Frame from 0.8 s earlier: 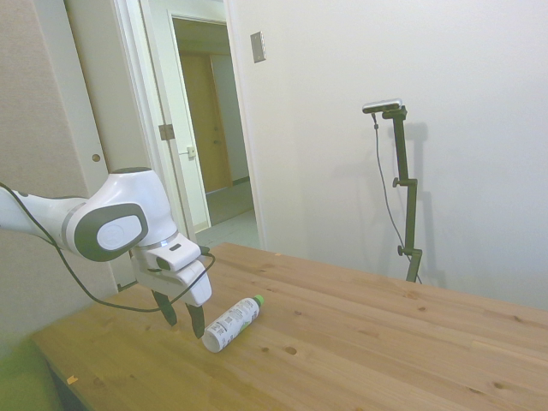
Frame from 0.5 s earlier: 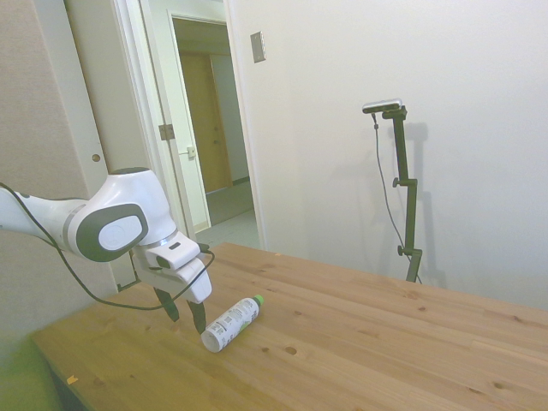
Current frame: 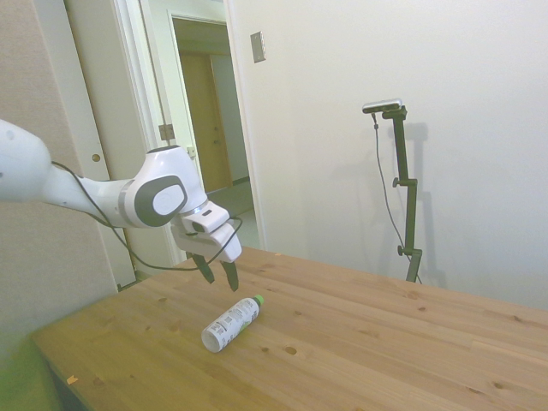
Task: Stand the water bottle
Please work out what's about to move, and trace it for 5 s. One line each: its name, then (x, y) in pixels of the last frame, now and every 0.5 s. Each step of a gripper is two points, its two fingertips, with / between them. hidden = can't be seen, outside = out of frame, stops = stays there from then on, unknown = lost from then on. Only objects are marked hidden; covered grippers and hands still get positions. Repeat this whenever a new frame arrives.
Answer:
white bottle with green cap: (232, 324) (232, 324) (232, 324) (232, 324) (233, 317) (235, 309) (236, 301) (243, 286) (250, 269) (260, 259) (273, 261)
gripper: (233, 288)/(212, 281) (265, 284)/(245, 278) (267, 301)/(247, 294) (268, 308)/(249, 302) (268, 309)/(251, 303) (263, 308)/(255, 305) (263, 287)/(258, 285) (245, 239)/(239, 239) (247, 233)/(243, 232) (262, 220)/(257, 220) (274, 231)/(270, 229)

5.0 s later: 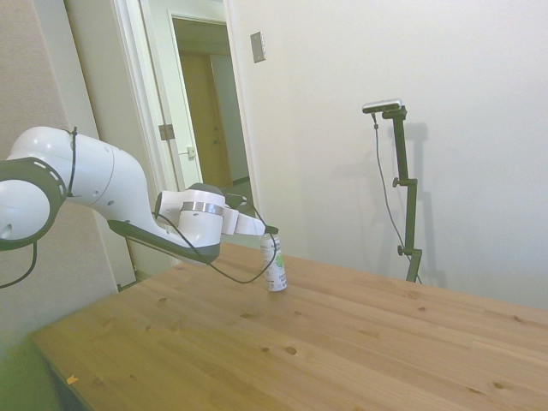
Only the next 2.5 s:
gripper: (274, 231)/(270, 229) (276, 231)/(271, 230) (275, 238)/(269, 235) (270, 225)/(257, 221) (242, 248)/(226, 243) (211, 245)/(192, 241)

